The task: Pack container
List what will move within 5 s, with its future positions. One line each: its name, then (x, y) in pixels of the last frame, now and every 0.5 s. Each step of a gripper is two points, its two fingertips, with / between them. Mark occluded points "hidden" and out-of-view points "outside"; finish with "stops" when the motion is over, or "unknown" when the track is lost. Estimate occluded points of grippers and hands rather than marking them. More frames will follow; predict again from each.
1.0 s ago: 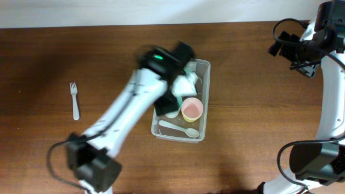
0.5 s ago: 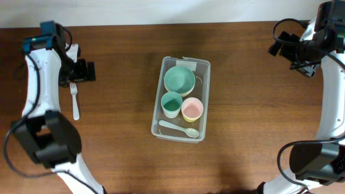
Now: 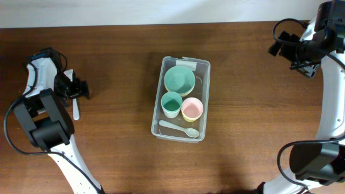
pale plastic fork: (74, 101) (80, 102) (127, 80) (159, 102) (180, 130) stops
robot's left gripper: (70, 106)/(90, 99) (83, 103)/(84, 103) (128, 59)/(129, 60) (176, 117)/(176, 119) (182, 125)/(179, 135) (167, 80)/(172, 108) (77, 59)/(105, 65) (70, 59)/(98, 62) stops
robot's right gripper: (269, 50)/(293, 66) (269, 50)/(293, 66) (269, 50)/(293, 66) (269, 50)/(293, 66) (269, 50)/(293, 66) (269, 50)/(293, 66) (269, 50)/(293, 66) (268, 50)/(292, 65) (245, 48)/(276, 56) (272, 79)/(308, 85) (261, 127)/(291, 133)

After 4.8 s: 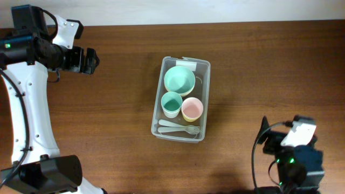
robot's left gripper: (70, 58)/(98, 62) (70, 58)/(98, 62) (70, 58)/(98, 62) (70, 58)/(98, 62) (69, 46)/(100, 54) (75, 76)/(108, 90) (83, 125)/(114, 131) (87, 131)/(116, 133) stops
robot's right gripper: (265, 117)/(297, 123) (256, 131)/(285, 137) (253, 133)/(281, 138) stops

